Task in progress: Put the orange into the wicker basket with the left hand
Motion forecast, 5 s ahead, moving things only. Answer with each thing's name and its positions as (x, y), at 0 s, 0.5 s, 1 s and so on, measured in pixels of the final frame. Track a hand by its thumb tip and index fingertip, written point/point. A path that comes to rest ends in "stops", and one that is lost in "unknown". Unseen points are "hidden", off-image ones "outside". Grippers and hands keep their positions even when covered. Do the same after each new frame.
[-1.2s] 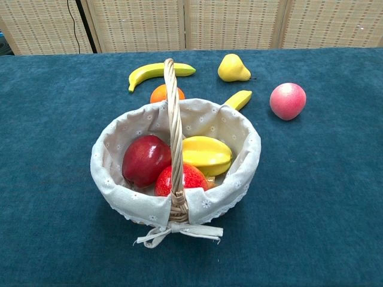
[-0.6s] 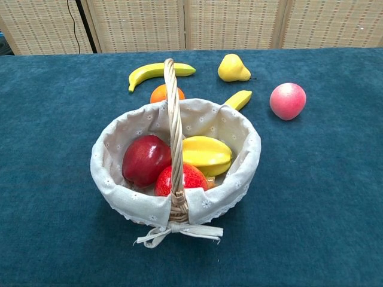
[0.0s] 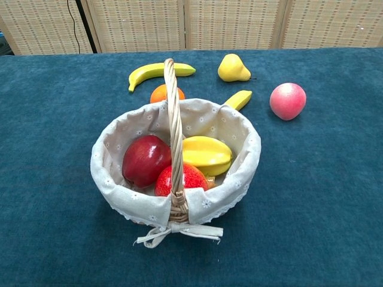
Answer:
orange: (168, 100) (168, 100) (168, 100) (168, 100) (166, 95) (155, 72) (121, 41) (105, 36) (128, 54) (155, 84) (156, 108)
wicker basket with cloth lining: (176, 158) (176, 158) (176, 158) (176, 158) (176, 158) (176, 158) (176, 158) (176, 158) (177, 158) (184, 155) (189, 151)
dark red apple: (147, 161) (147, 161) (147, 161) (147, 161) (147, 161) (147, 161) (147, 161) (147, 161) (148, 159) (156, 150) (163, 143)
red pomegranate: (182, 186) (182, 186) (182, 186) (182, 186) (182, 186) (182, 186) (182, 186) (182, 186) (182, 186) (184, 182) (185, 177)
yellow starfruit: (204, 156) (204, 156) (204, 156) (204, 156) (204, 156) (204, 156) (204, 156) (204, 156) (205, 156) (212, 156) (218, 155)
left robot hand: outside (58, 114)/(73, 64) (112, 112)/(127, 68) (136, 114)/(156, 75) (151, 107)/(167, 74) (147, 84)/(155, 54) (109, 56)/(121, 18) (90, 54)/(104, 9) (111, 74)/(125, 26) (136, 103)/(153, 55) (127, 110)/(154, 62)

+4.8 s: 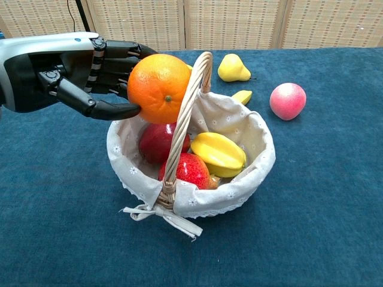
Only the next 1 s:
orange: (162, 89) (147, 137) (141, 156)
left robot hand: (139, 109)/(162, 57) (109, 113)/(143, 68) (49, 95)/(83, 45)

